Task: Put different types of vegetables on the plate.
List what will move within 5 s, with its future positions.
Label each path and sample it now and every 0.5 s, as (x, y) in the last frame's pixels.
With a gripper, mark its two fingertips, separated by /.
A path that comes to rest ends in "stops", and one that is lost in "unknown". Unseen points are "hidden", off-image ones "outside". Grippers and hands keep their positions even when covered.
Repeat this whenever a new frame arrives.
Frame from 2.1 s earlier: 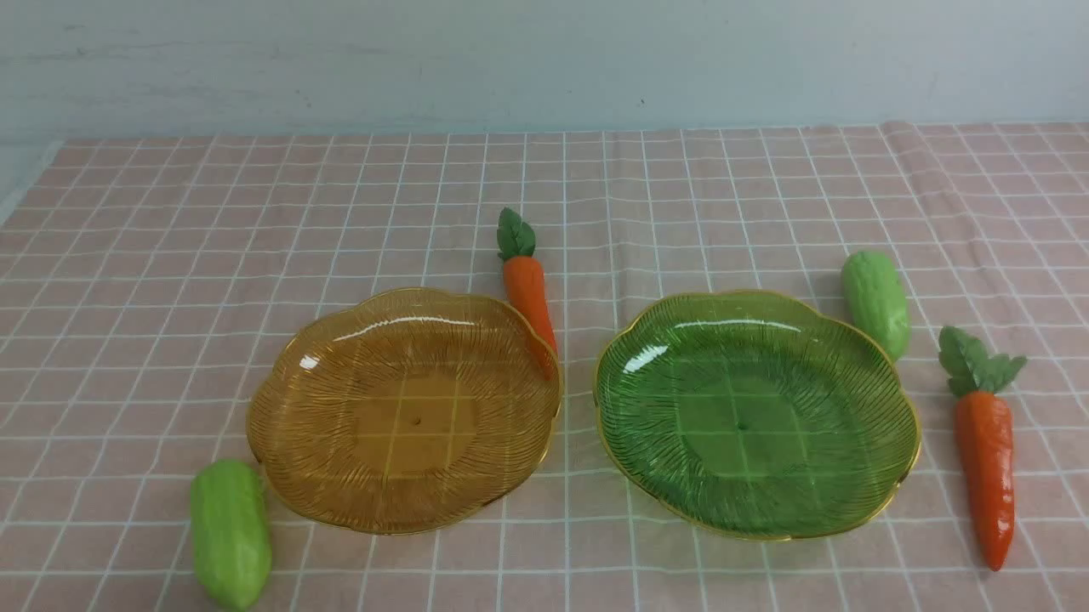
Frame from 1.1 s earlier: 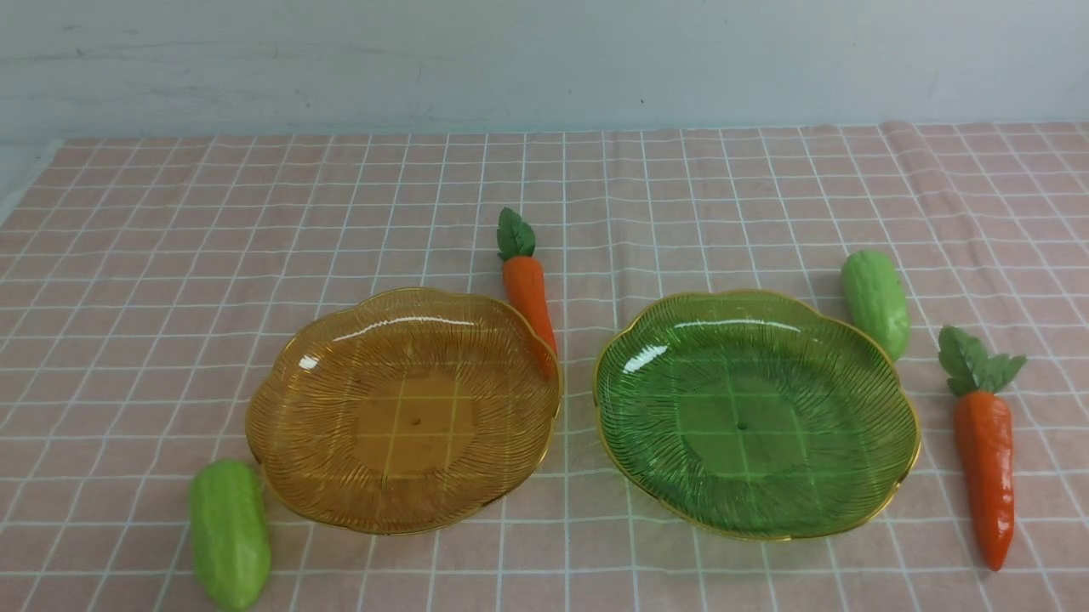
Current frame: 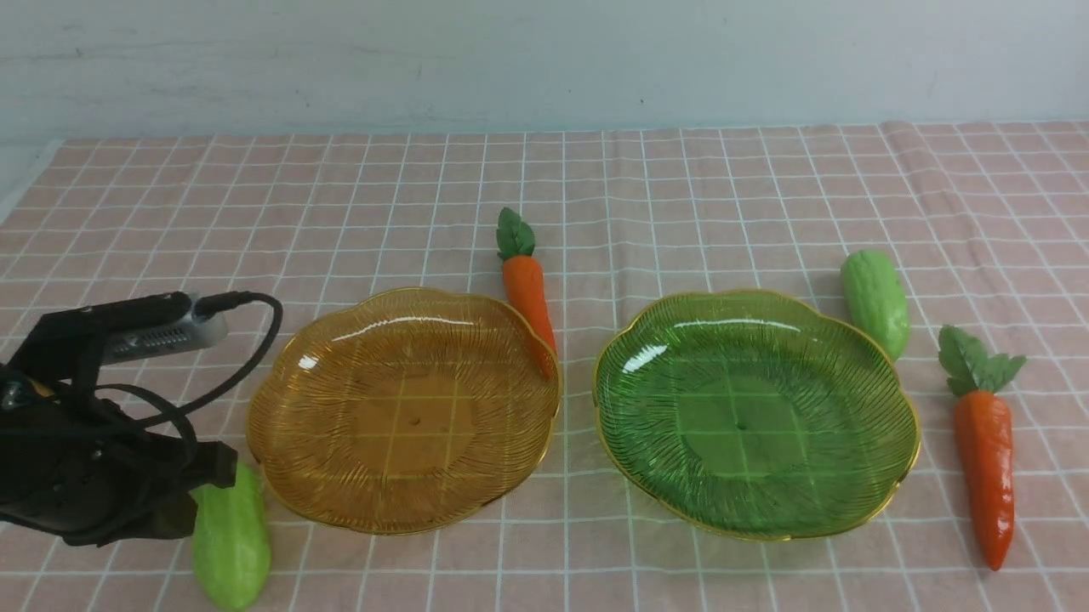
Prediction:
green gourd: (230, 532) (230, 532) (208, 534) (253, 478) (351, 382) (364, 420) (369, 415) (369, 415) (369, 415) (364, 416) (358, 418)
orange carrot with leaves: (983, 442) (983, 442) (983, 442) (983, 442) (983, 442) (989, 440) (898, 284) (764, 386) (738, 406) stops
orange carrot with leaves: (528, 292) (528, 292) (528, 292) (528, 292) (528, 292) (528, 292) (528, 292) (528, 292) (529, 294) (588, 282) (662, 268)
robot's left gripper: (193, 521)/(193, 521) (182, 552)/(270, 538) (203, 576)/(249, 567) (180, 406)/(226, 407) (337, 425)/(382, 431) (336, 388)/(403, 397) (432, 173)/(436, 173) (498, 265)/(557, 263) (524, 292)/(551, 291) (598, 169)/(623, 161) (665, 278)/(697, 277)
robot's right gripper: outside outside outside outside (989, 435)/(1045, 447) (984, 470)/(1016, 475) (865, 324)/(895, 331) (791, 392)/(850, 396) (805, 332)/(867, 329) (922, 241)/(991, 242) (884, 267)/(943, 271)

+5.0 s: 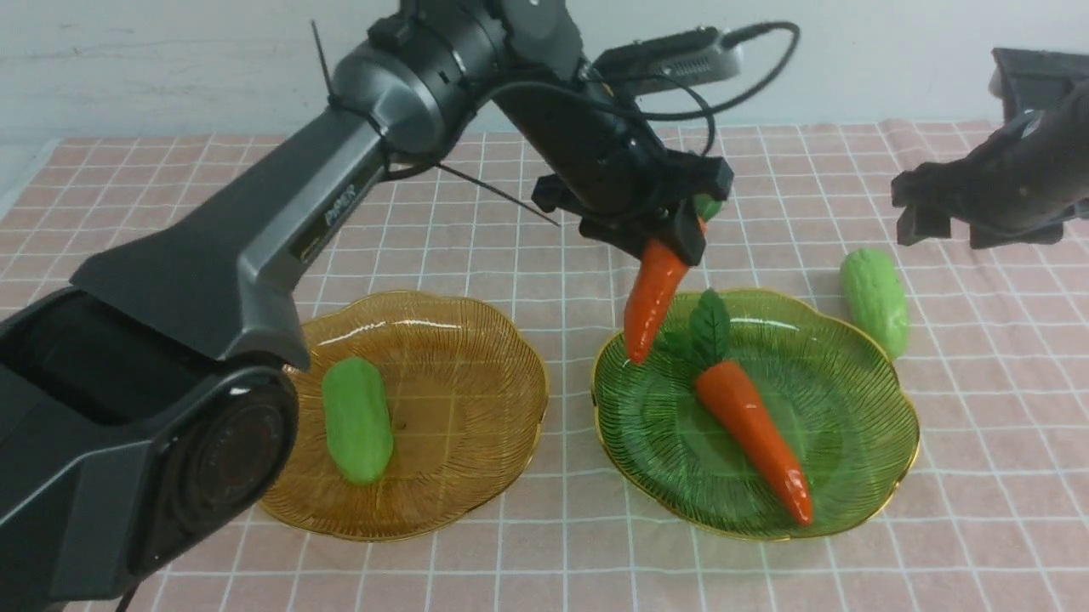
green gourd: (875, 304) (875, 304) (868, 293) (853, 136) (513, 287) (451, 362) (440, 377) stops
orange carrot with leaves: (667, 267) (672, 316) (669, 390) stops
robot's left gripper: (665, 280)/(697, 279) (660, 331)/(693, 327) (658, 342)/(726, 335) (618, 150)/(620, 150) (349, 176)/(349, 176) (28, 393)/(28, 393) outside outside outside outside outside
robot's right gripper: (882, 268)/(941, 273) (847, 281)/(901, 286) (845, 294)/(889, 297) (826, 111)/(875, 120) (524, 246)/(571, 243) (443, 324)/(500, 318) outside outside outside outside outside

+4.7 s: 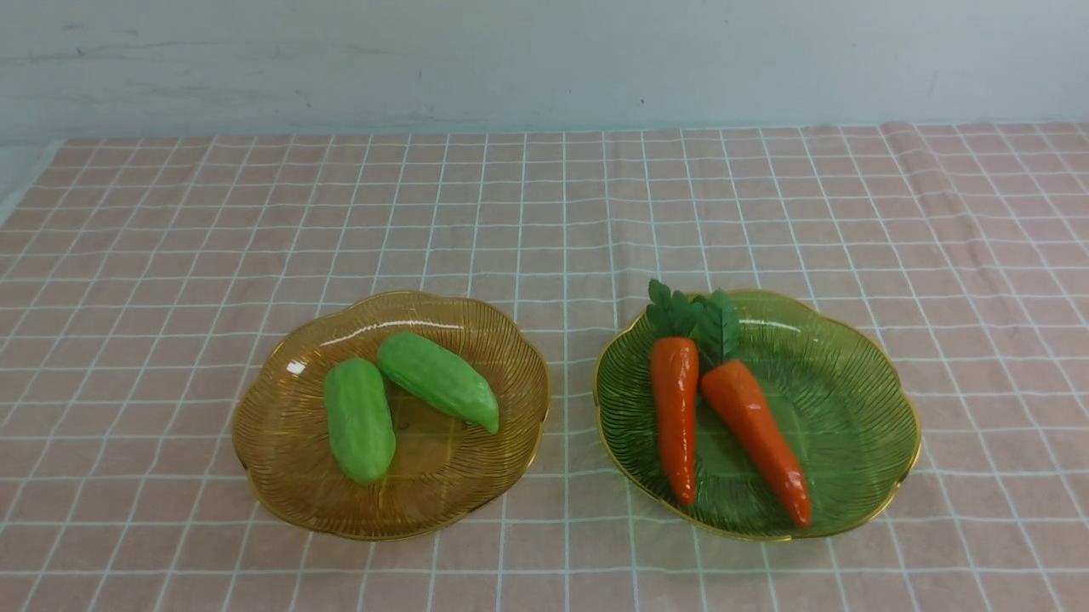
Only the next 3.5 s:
robot's left gripper: outside outside (47, 583)/(47, 583) outside stops

